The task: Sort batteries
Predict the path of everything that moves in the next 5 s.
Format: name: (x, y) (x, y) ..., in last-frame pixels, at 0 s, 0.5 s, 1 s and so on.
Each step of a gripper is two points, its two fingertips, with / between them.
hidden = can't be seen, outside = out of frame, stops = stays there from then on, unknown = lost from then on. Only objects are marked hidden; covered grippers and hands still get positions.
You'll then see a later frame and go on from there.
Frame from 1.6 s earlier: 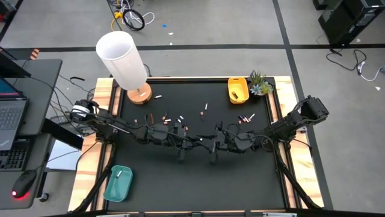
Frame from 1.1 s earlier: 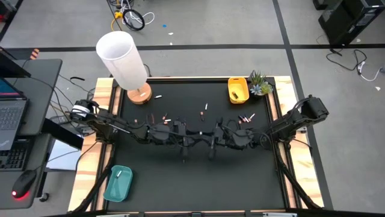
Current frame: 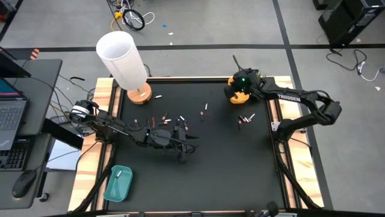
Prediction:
left gripper: (199, 137)/(199, 146) (199, 137)/(199, 146) (199, 137)/(199, 146) (199, 137)/(199, 146) (195, 141)/(195, 149) (187, 150)/(190, 160) (178, 149)/(182, 158) (175, 136)/(180, 146) (173, 124)/(178, 133) (168, 123)/(171, 131) (164, 121)/(167, 129)
right gripper: (236, 92)/(238, 94) (237, 91)/(240, 94) (236, 90)/(242, 94) (232, 87)/(239, 92) (226, 105)/(225, 112) (219, 128)/(217, 135) (215, 136)/(213, 142) (214, 137)/(211, 142) stops

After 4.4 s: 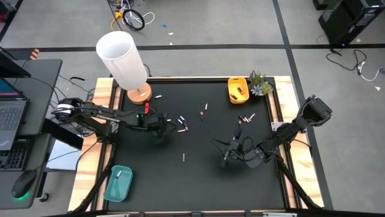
black and copper battery: hidden hidden (163, 124) (162, 125) (165, 127) (176, 119) (186, 103) (197, 95) (202, 88) (215, 75) (217, 63)
left gripper: (168, 123)/(172, 131) (165, 122)/(168, 130) (162, 121)/(164, 128) (162, 123)/(163, 127) (164, 125)/(166, 129) (176, 118)/(177, 121) (186, 102)/(187, 105) (197, 94)/(198, 98) (201, 87)/(202, 91) (215, 75)/(216, 78) (216, 62)/(217, 66)
right gripper: (213, 139)/(211, 142) (213, 139)/(211, 142) (214, 139)/(212, 141) (216, 134)/(215, 137) (216, 116)/(216, 121) (207, 111)/(208, 117) (213, 81)/(212, 84) (220, 60)/(218, 63) (227, 53)/(226, 56) (219, 55)/(217, 59) (215, 52)/(215, 56)

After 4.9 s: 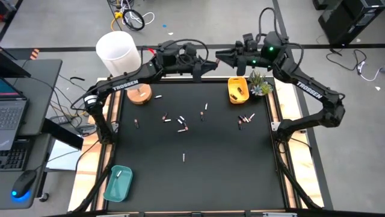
black and copper battery: (217, 63) hidden hidden hidden hidden hidden hidden (240, 94) (240, 97) stops
left gripper: (217, 63)/(217, 66) (216, 61)/(216, 65) (215, 60)/(215, 64) (203, 64)/(204, 68) (190, 67)/(193, 72) (180, 73)/(183, 79) (172, 80)/(175, 86) (168, 85)/(171, 91) (172, 86)/(175, 92) (179, 84)/(182, 90) (188, 81)/(191, 87)
right gripper: (216, 52)/(215, 56) (213, 53)/(212, 57) (209, 54)/(209, 57) (217, 59)/(217, 62) (225, 65)/(225, 67) (230, 73)/(232, 76) (235, 84)/(237, 86) (236, 89)/(240, 91) (234, 85)/(239, 89) (226, 85)/(228, 90) (216, 86)/(216, 92)

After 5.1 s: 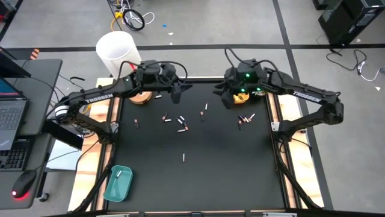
right gripper: (214, 86)/(213, 92) (216, 85)/(214, 91) (217, 83)/(216, 89) (218, 82)/(217, 88) (219, 79)/(218, 85) (220, 77)/(218, 83) (219, 79)/(218, 84) (219, 81)/(218, 85) (219, 81)/(218, 86) (219, 82)/(218, 86) (221, 84)/(220, 88)

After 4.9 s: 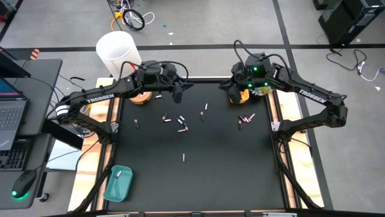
black and copper battery: (240, 125) (240, 125) (240, 125) (240, 125) (240, 125) hidden hidden hidden hidden hidden (220, 131)
left gripper: (191, 79)/(194, 85) (192, 79)/(195, 84) (198, 77)/(199, 81) (207, 87)/(208, 90) (188, 103)/(189, 107) (182, 104)/(183, 109) (181, 102)/(181, 106) (178, 102)/(178, 106) (174, 103)/(175, 108) stops
right gripper: (220, 83)/(218, 87) (226, 86)/(225, 90) (226, 92)/(226, 97) (230, 89)/(230, 94) (234, 97)/(235, 103) (236, 108)/(239, 113) (237, 120)/(241, 124) (236, 124)/(242, 128) (235, 125)/(240, 128) (235, 125)/(239, 127) (236, 121)/(238, 123)

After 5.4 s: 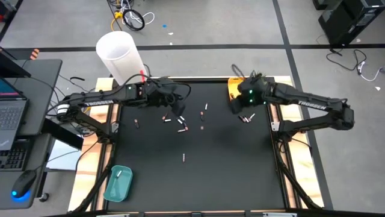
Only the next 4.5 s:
black and copper battery: (202, 131) (187, 130) stops
left gripper: (180, 101)/(181, 106) (182, 101)/(182, 105) (180, 102)/(180, 107) (179, 102)/(179, 107) (178, 105)/(178, 111) (172, 114)/(176, 122) (163, 120)/(173, 133) (155, 119)/(167, 133) (161, 117)/(169, 128) (168, 113)/(176, 122)
right gripper: (238, 106)/(240, 108) (242, 90)/(244, 92) (241, 92)/(244, 95) (233, 102)/(238, 106) (217, 113)/(222, 117) (202, 116)/(208, 119) (198, 117)/(205, 120) (199, 118)/(205, 120) (204, 118)/(207, 121) (206, 119)/(209, 122)

